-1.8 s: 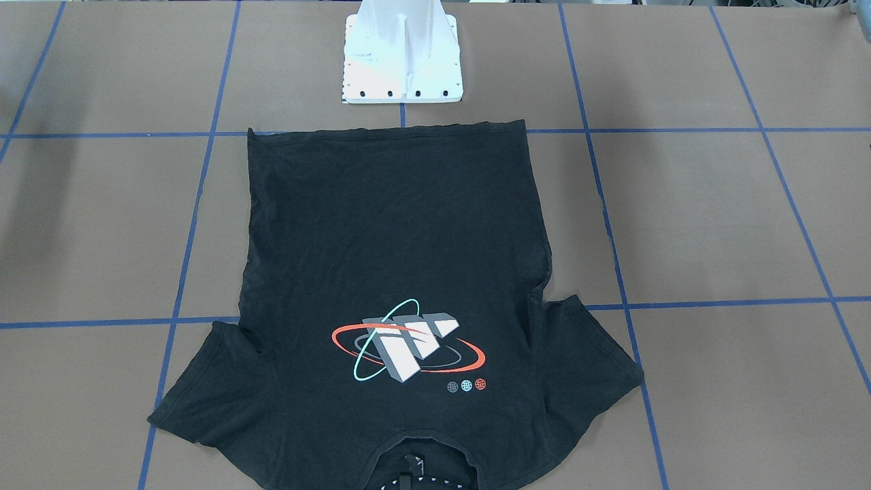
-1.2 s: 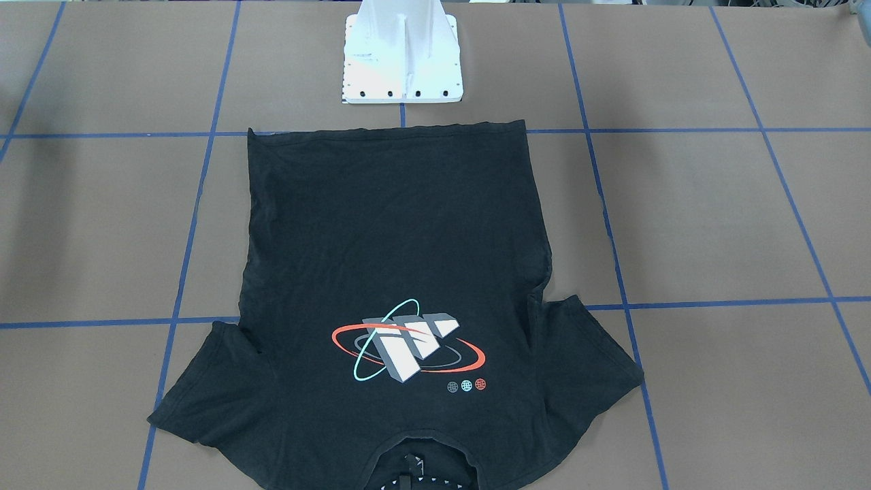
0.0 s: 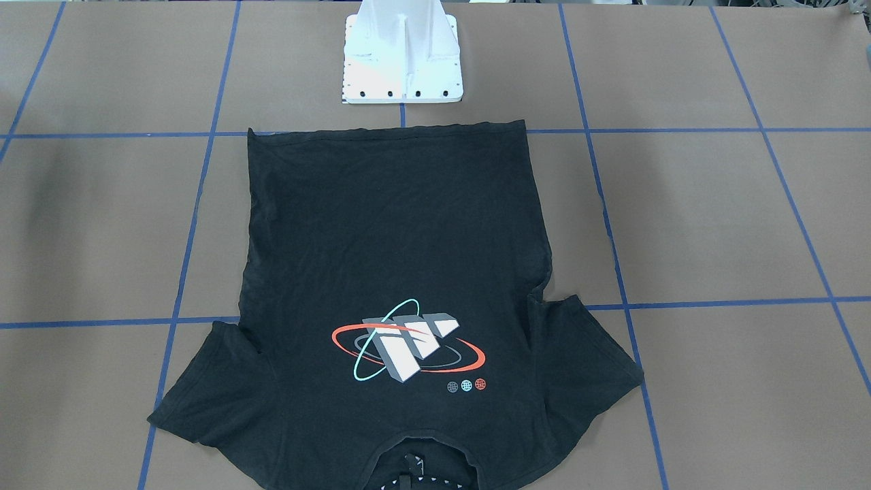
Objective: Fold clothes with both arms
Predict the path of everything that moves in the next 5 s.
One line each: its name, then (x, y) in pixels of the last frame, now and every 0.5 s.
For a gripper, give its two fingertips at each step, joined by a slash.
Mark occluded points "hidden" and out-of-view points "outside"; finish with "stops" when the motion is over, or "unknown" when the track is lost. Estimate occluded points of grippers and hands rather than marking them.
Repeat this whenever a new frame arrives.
robot's left gripper: outside outside/(853, 228) outside/(841, 229) outside/(840, 230) outside/(840, 231) outside/(840, 231) outside/(840, 232) outside/(840, 232) outside/(837, 233) outside/(836, 234) outside/(827, 235)
robot's right gripper: outside (61, 320)/outside (133, 376)/(76, 388) (169, 404)/(122, 413) (176, 414)/(134, 420) (174, 420)/(149, 423) (162, 423)/(162, 423) (181, 414)/(181, 414) (287, 405)/(287, 405) (323, 408)/(323, 408) (338, 404)/(325, 402)

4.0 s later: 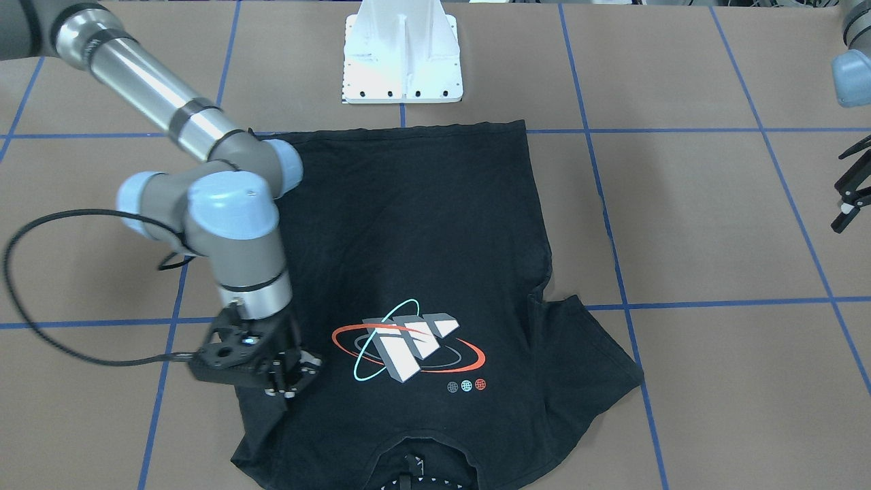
robot's left gripper: outside/(837, 233) outside/(836, 234) outside/(827, 235) outside/(809, 247) (782, 308)/(718, 287) (693, 354)/(637, 346) (676, 392)/(624, 388) (663, 383)/(618, 381) (654, 380)/(621, 378) (644, 377)/(618, 376) (640, 376)/(622, 376)
robot's right gripper: (286, 405)/(285, 405) (323, 408)/(322, 408) (337, 404)/(325, 402) (353, 393)/(295, 387) (225, 350)/(158, 355) (63, 310)/outside (5, 289)/outside stops

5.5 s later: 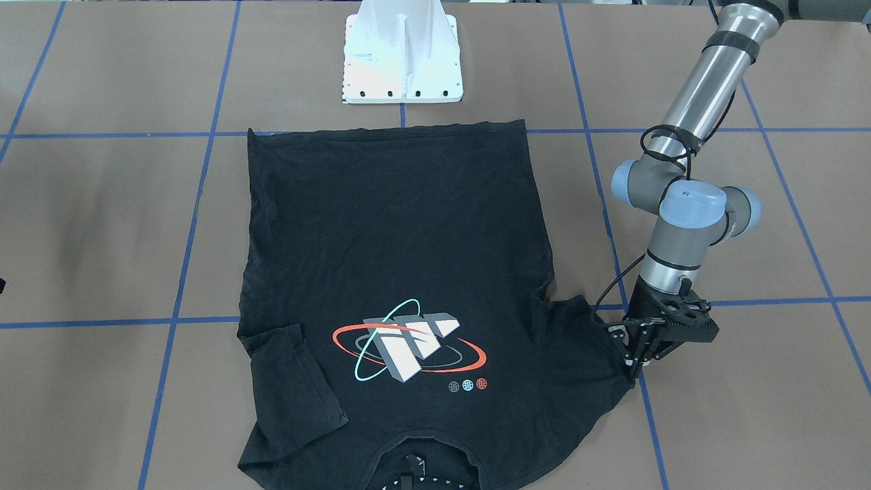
robot's left gripper: (630, 375)/(628, 375) (618, 375)/(617, 375) (596, 378)/(594, 378) (542, 376)/(539, 376) (504, 378)/(502, 379) (502, 379)/(490, 381) (545, 334)/(489, 330) (571, 233)/(519, 216) (561, 173)/(515, 157) (546, 142)/(505, 134) (546, 132)/(508, 126)
robot's right gripper: (2, 290)/outside (2, 290)/outside (1, 292)/outside (2, 293)/outside (3, 294)/outside (3, 295)/outside (29, 290)/outside (135, 222)/(78, 231) (203, 150)/(154, 153) (229, 128)/(184, 132) (232, 126)/(188, 130)

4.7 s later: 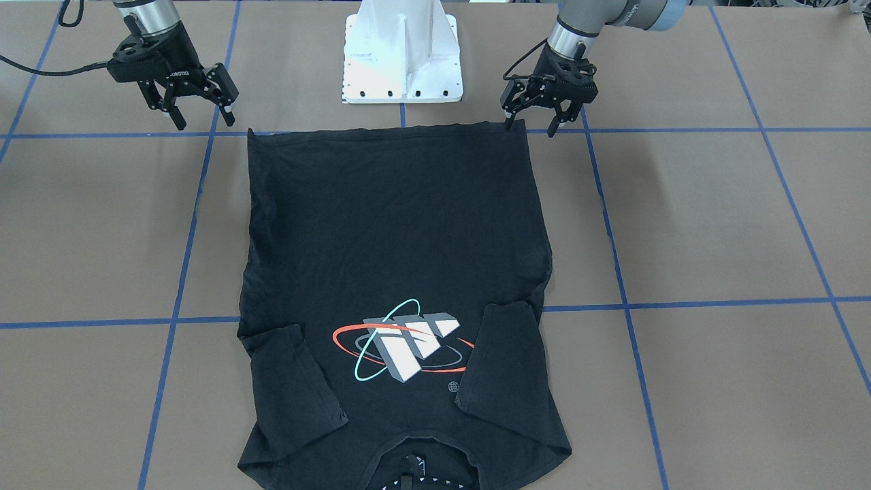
robot's left gripper: (547, 137)/(508, 129) (544, 131)/(508, 125) (532, 124)/(506, 119) (528, 120)/(504, 117) (523, 115)/(504, 111) (526, 120)/(507, 118) (531, 126)/(508, 123) (523, 129)/(501, 126) (517, 130)/(509, 128) (518, 134)/(517, 134) (518, 134)/(516, 134)

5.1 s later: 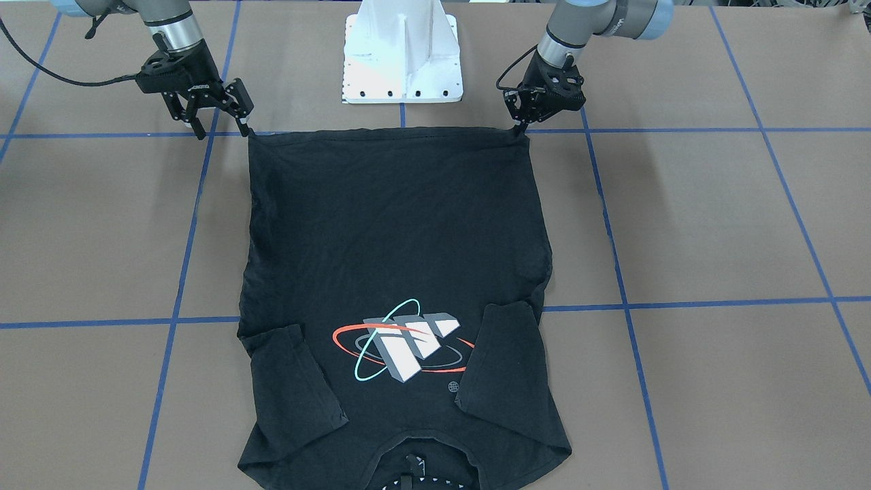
black printed T-shirt: (397, 312) (397, 312) (397, 312) (397, 312) (397, 312) (395, 304) (398, 271) (402, 232) (406, 196) (407, 236) (408, 268)
robot's left gripper: (518, 135)/(516, 135) (519, 138)/(517, 138) (520, 138)/(518, 138) (520, 138)/(519, 138) (518, 137)/(517, 137) (523, 118)/(522, 118) (535, 74)/(534, 73) (526, 3)/(525, 2) (529, 28)/(528, 27) (540, 106)/(539, 105) (562, 176)/(560, 175)
robot's right gripper: (246, 137)/(205, 140) (266, 143)/(233, 146) (263, 144)/(246, 146) (263, 140)/(251, 141) (256, 136)/(255, 136) (235, 125)/(234, 126) (235, 88)/(234, 88) (261, 22)/(260, 22) (246, 36)/(245, 36) (228, 126)/(227, 127) (234, 202)/(233, 202)

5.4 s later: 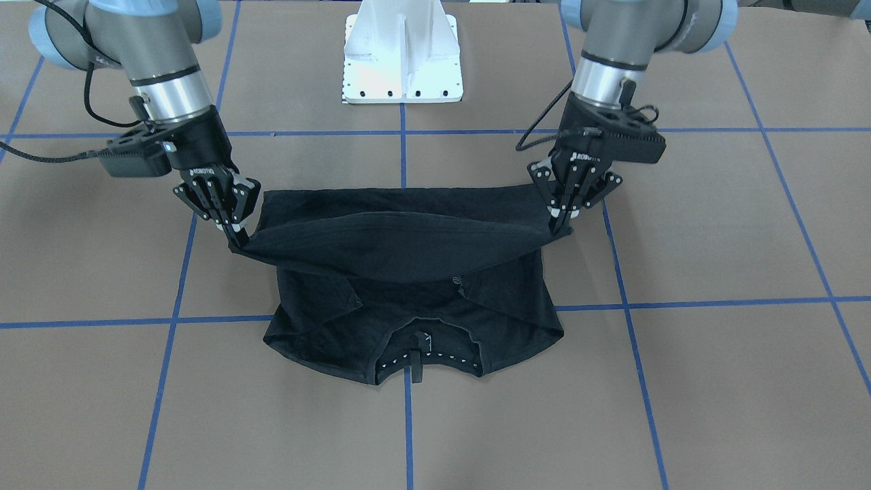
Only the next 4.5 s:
black printed T-shirt: (408, 280) (412, 283) (414, 286) (415, 290) (416, 293) stops
robot's left gripper: (558, 231)/(556, 231) (559, 307)/(557, 307) (569, 345)/(568, 345) (577, 355)/(575, 354) (586, 361)/(584, 361) (593, 363)/(579, 361) (602, 337)/(551, 324) (622, 266)/(571, 247) (597, 228)/(555, 212) (574, 219)/(536, 206)
robot's right gripper: (242, 244)/(241, 244) (247, 288)/(246, 288) (246, 314)/(245, 314) (237, 322)/(236, 322) (228, 328)/(227, 327) (231, 334)/(224, 332) (253, 329)/(207, 323) (251, 313)/(194, 310) stops

